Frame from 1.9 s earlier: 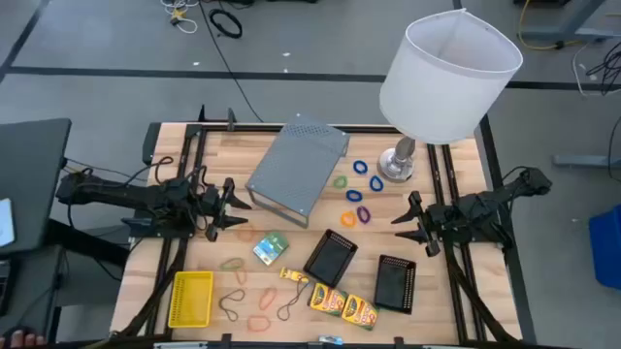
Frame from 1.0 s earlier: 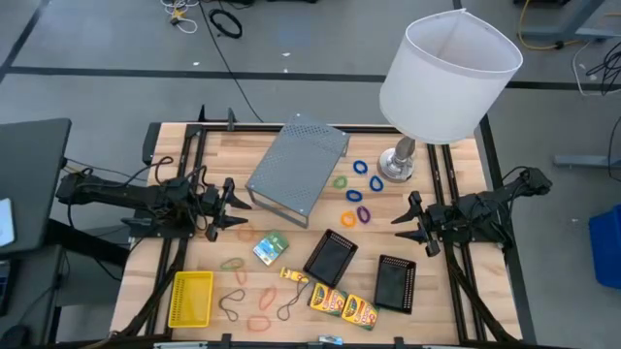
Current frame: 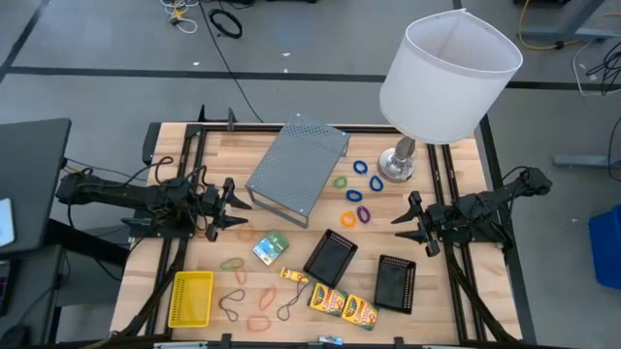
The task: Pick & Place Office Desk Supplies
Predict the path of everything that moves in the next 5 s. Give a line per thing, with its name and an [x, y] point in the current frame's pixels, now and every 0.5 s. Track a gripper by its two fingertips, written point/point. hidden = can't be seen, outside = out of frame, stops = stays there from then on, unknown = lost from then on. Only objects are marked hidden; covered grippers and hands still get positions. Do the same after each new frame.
robot's left gripper: [253, 209]/[249, 221] [253, 209]/[249, 221] [253, 209]/[249, 221] [253, 208]/[249, 220] [255, 204]/[253, 215] [255, 202]/[253, 214] [257, 205]/[255, 216] [259, 192]/[260, 210] stops
robot's right gripper: [395, 235]/[391, 223] [395, 235]/[391, 223] [394, 234]/[391, 222] [402, 226]/[398, 214] [431, 235]/[422, 222] [407, 241]/[400, 230] [377, 213]/[378, 202] [359, 221]/[359, 207] [368, 228]/[367, 216] [365, 226]/[363, 215] [365, 226]/[364, 222]

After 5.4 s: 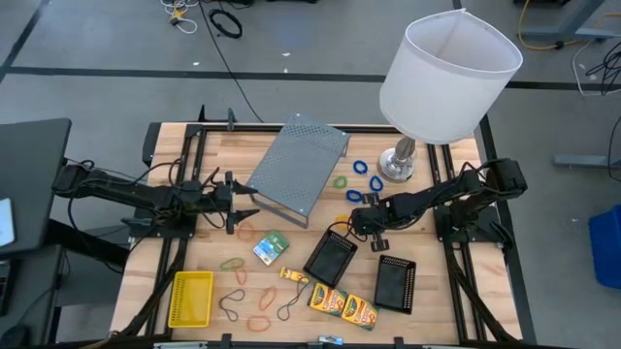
robot's right gripper: [365, 226]/[365, 226] [367, 224]/[367, 223] [350, 240]/[350, 240] [338, 261]/[338, 261] [337, 262]/[333, 252] [341, 244]/[336, 231] [354, 217]/[352, 205] [352, 205]/[351, 195] [353, 205]/[352, 195] [353, 201]/[352, 200] [353, 212]/[353, 212]

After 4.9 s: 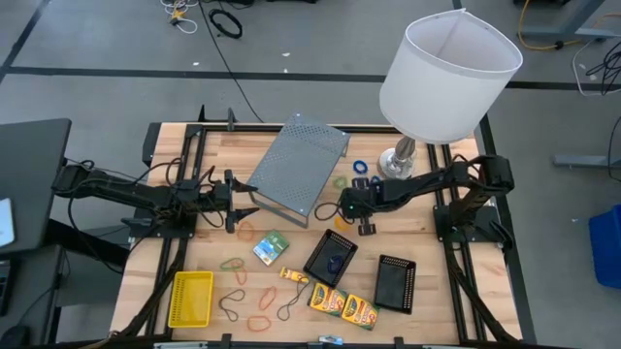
robot's right gripper: [354, 210]/[353, 209] [340, 230]/[340, 229] [336, 257]/[336, 257] [338, 259]/[336, 255] [339, 254]/[335, 242] [350, 223]/[347, 210] [371, 202]/[370, 190] [375, 192]/[376, 181] [376, 193]/[376, 187] [373, 195]/[373, 195] [362, 212]/[362, 212]

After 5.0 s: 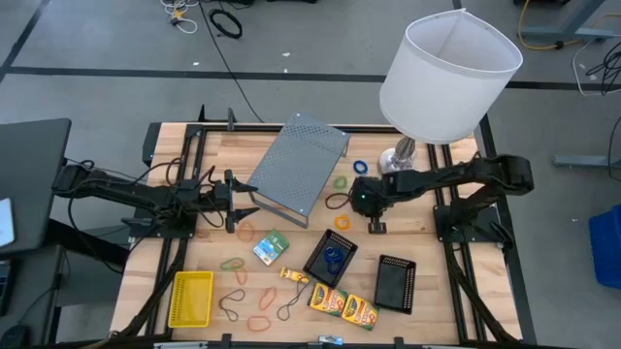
blue hair tie: hidden [341, 223] [333, 241] [332, 251] stops
robot's right gripper: [362, 212]/[362, 212] [344, 230]/[344, 230] [340, 248]/[340, 247] [338, 256]/[338, 256] [339, 257]/[336, 250] [335, 239]/[332, 228] [339, 209]/[338, 199] [344, 194]/[343, 184] [343, 190]/[343, 180] [343, 189]/[342, 179] [344, 191]/[344, 190]

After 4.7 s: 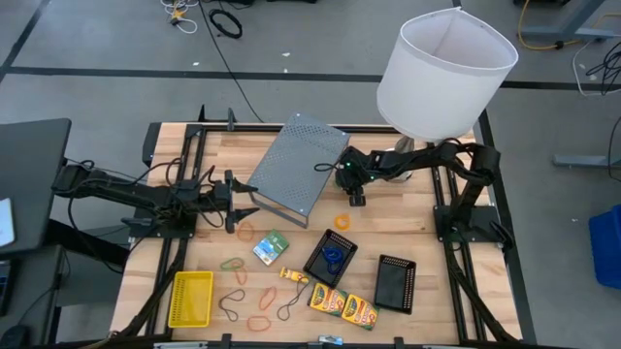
green hair tie: [341, 182] hidden hidden [335, 216] [327, 239] [330, 245] stops
robot's right gripper: [343, 191]/[342, 182] [344, 195]/[344, 194] [341, 205]/[341, 205] [338, 220]/[338, 220] [332, 242]/[331, 242] [337, 247]/[337, 246] [339, 249]/[338, 247] [338, 250]/[335, 239] [339, 228]/[338, 217] [351, 194]/[352, 183] [358, 180]/[360, 170]

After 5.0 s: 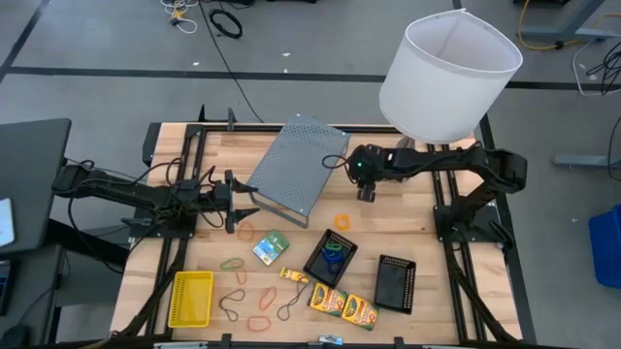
blue hair tie: hidden hidden hidden hidden hidden [342, 208] [326, 224] [323, 231] [332, 238] [333, 249] [329, 255]
robot's right gripper: [358, 180]/[360, 170] [358, 179]/[360, 169] [360, 177]/[362, 167] [361, 179]/[362, 179] [354, 198]/[354, 197] [345, 212]/[345, 211] [326, 229]/[326, 229] [333, 233]/[333, 232] [341, 243]/[341, 242] [340, 252]/[340, 251] [332, 257]/[332, 257]

